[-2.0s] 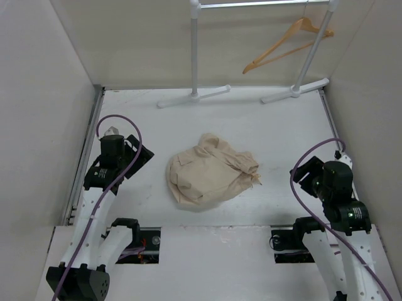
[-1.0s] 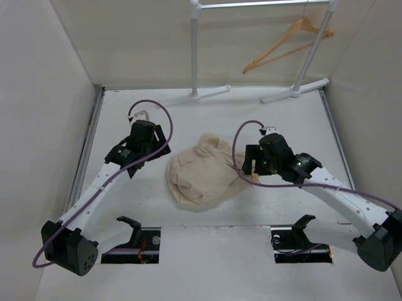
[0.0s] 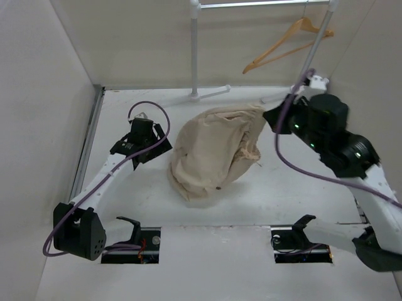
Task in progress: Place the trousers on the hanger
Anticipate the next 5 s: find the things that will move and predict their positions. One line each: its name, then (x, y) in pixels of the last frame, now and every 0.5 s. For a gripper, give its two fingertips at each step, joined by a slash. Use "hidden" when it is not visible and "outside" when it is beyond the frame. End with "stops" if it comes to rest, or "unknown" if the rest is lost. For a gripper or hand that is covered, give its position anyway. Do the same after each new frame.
beige trousers: (216, 150) (237, 171) (239, 172) (242, 165) (240, 169) (239, 171) (233, 167) (209, 155) (216, 153) (219, 149) (219, 149)
robot's left gripper: (155, 154)/(170, 147) (179, 145)/(195, 140) (209, 144)/(212, 144) (132, 91)/(134, 89) (189, 139)/(205, 136) (204, 138)/(216, 135) (159, 100)/(161, 99) (68, 111)/(69, 109) (104, 103)/(110, 97) (168, 168)/(175, 165) (189, 181)/(200, 172)
robot's right gripper: (266, 112)/(266, 112) (309, 169)/(309, 169) (306, 172)/(306, 172) (308, 152)/(308, 152) (302, 159)/(302, 159) (302, 172)/(302, 172) (302, 167)/(302, 167) (329, 146)/(329, 146) (313, 119)/(313, 120) (288, 145)/(288, 145) (280, 174)/(290, 182)

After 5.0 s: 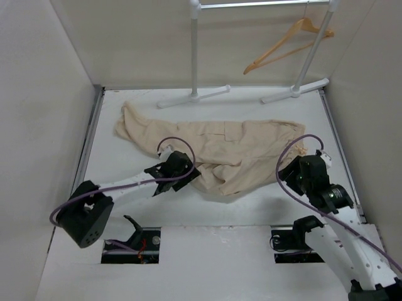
beige trousers: (219, 149) (219, 147) (215, 149) (211, 150) (211, 150) (208, 150) (206, 150) stops
robot's left gripper: (187, 182)/(199, 174) (190, 159)/(192, 158) (185, 129)/(193, 127) (138, 178)/(154, 167) (155, 185)/(162, 177) (152, 148)/(153, 146) (192, 142)/(203, 140) (138, 181)/(150, 172) (147, 204)/(149, 201) (107, 177)/(107, 175) (81, 183)/(82, 181)
robot's right gripper: (279, 173)/(289, 181) (291, 175)/(293, 178) (291, 165)/(291, 165) (287, 159)/(293, 166) (285, 168)/(294, 178) (288, 173)/(288, 173) (287, 171)/(287, 171) (287, 170)/(287, 170) (289, 170)/(289, 170) (306, 166)/(306, 166) (290, 163)/(296, 171)

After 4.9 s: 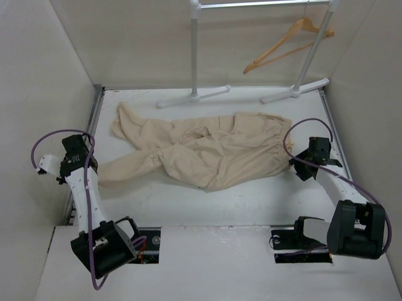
beige trousers: (203, 149) (203, 149) (205, 155) (203, 161) (201, 163) (200, 163) stops
robot's left gripper: (82, 183)/(82, 181) (78, 178)/(79, 176) (67, 180)/(69, 176) (76, 163)/(84, 150) (109, 146)/(115, 138) (107, 135)/(107, 134) (100, 129)/(103, 121) (118, 133)/(119, 131) (93, 121)/(94, 119) (95, 146)/(97, 137) (106, 170)/(111, 160)
robot's right gripper: (291, 164)/(297, 172) (297, 165)/(297, 165) (321, 175)/(321, 175) (317, 153)/(323, 169) (291, 169)/(293, 171) (296, 176)/(299, 182) (301, 175)/(306, 185) (290, 173)/(296, 182) (302, 169)/(304, 176) (308, 161)/(313, 174) (285, 168)/(285, 169)

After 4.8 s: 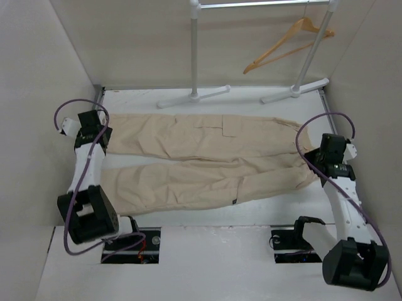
beige trousers: (198, 161) (199, 159) (200, 157) (199, 153) (198, 151) (198, 151) (198, 151) (198, 150) (199, 149) (205, 146) (212, 138)
robot's left gripper: (101, 145)/(105, 134) (111, 187)/(115, 178) (107, 167)/(111, 159) (99, 165)/(106, 150) (99, 203)/(103, 187) (99, 196)/(100, 187) (99, 182)/(99, 180) (94, 177)/(95, 175) (92, 181)/(92, 179) (75, 151)/(76, 150) (88, 106)/(89, 104)
robot's right gripper: (306, 156)/(306, 157) (266, 181)/(268, 182) (279, 174)/(281, 176) (276, 152)/(285, 162) (260, 171)/(265, 175) (260, 177)/(267, 182) (292, 170)/(298, 180) (304, 171)/(307, 178) (311, 173)/(311, 173) (317, 171)/(317, 171) (314, 142)/(314, 142)

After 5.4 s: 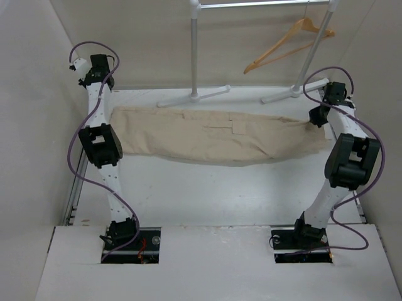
beige trousers: (214, 135) (214, 135) (214, 135) (213, 135) (209, 137) (204, 157) (201, 158) stops
robot's left gripper: (94, 97)/(95, 96) (105, 120)/(114, 112) (118, 159)/(124, 144) (120, 141)/(121, 133) (109, 147)/(109, 146) (97, 172)/(100, 162) (123, 154)/(134, 139) (145, 160)/(159, 148) (145, 158)/(157, 147) (149, 158)/(159, 149) (153, 164)/(163, 155)
robot's right gripper: (312, 121)/(312, 121) (299, 114)/(307, 126) (294, 145)/(297, 150) (301, 149)/(306, 159) (304, 152)/(304, 152) (305, 170)/(307, 176) (305, 165)/(312, 183) (306, 160)/(311, 176) (304, 159)/(309, 175) (312, 161)/(317, 179) (311, 154)/(313, 171)

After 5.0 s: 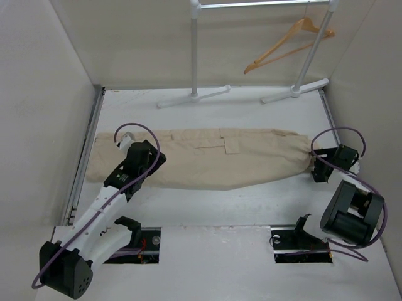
beige trousers: (200, 157) (210, 158) (238, 161) (233, 157) (213, 156) (199, 163) (197, 163) (188, 164) (186, 165) stops
robot's left gripper: (153, 164)/(163, 155) (149, 163)/(159, 154) (164, 152)/(175, 144) (148, 137)/(162, 127) (110, 151)/(121, 137) (118, 151)/(130, 137) (155, 151)/(167, 143) (127, 174)/(135, 162) (155, 145)/(166, 135) (139, 159)/(147, 148) (144, 147)/(152, 137)
robot's right gripper: (311, 154)/(313, 171) (308, 157)/(308, 159) (342, 137)/(342, 139) (312, 98)/(312, 99) (182, 101)/(188, 104) (189, 145)/(199, 148) (245, 179)/(245, 179) (242, 181)/(243, 182) (225, 135)/(225, 135) (224, 148)/(224, 149) (232, 117)/(233, 118)

